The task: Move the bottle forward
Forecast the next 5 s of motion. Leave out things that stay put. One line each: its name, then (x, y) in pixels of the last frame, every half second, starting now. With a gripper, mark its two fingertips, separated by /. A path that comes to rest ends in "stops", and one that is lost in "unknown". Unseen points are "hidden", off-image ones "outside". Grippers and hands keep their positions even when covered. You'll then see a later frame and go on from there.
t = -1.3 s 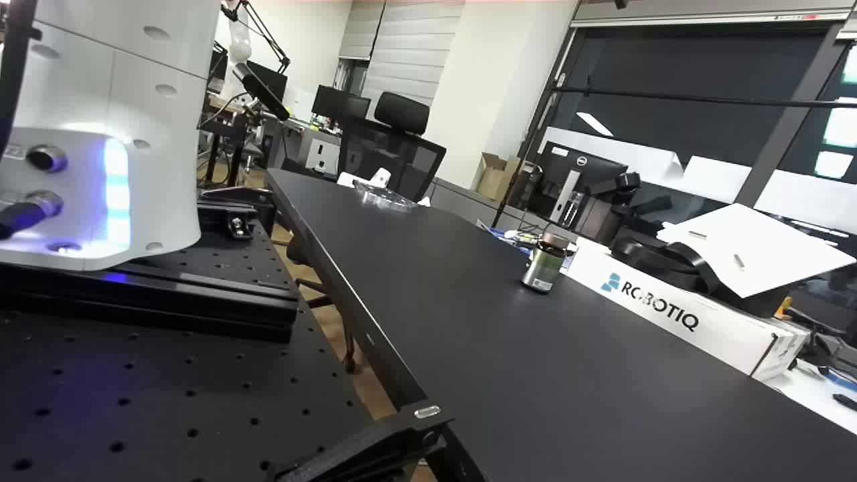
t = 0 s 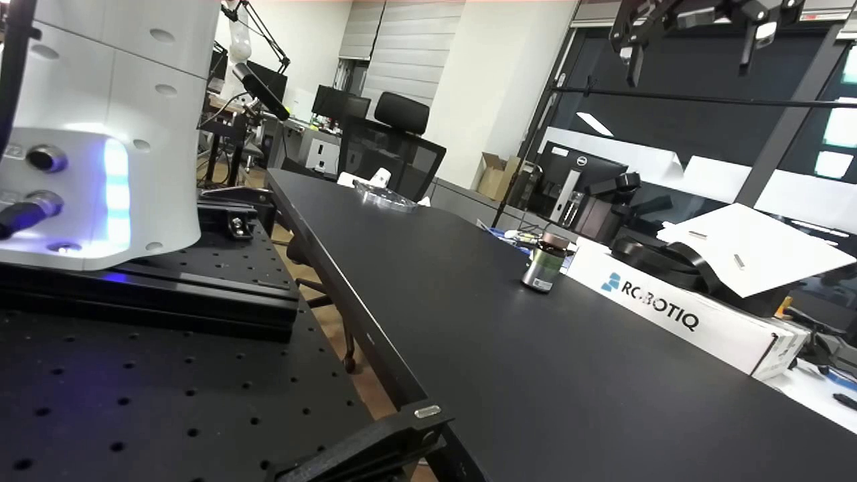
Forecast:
dark bottle with green label: (544, 264) (544, 264) (544, 264) (544, 264) (544, 264) (544, 264) (545, 264) (555, 254) (564, 238) (549, 263) (528, 284)
black two-finger gripper: (631, 86)/(743, 74) (608, 145)/(681, 149) (576, 178)/(632, 187) (552, 208)/(599, 220) (533, 221)/(580, 234) (532, 225)/(577, 239) (541, 234)/(569, 246) (550, 224)/(578, 235) (558, 204)/(594, 216) (543, 227)/(583, 240) (518, 241)/(564, 257)

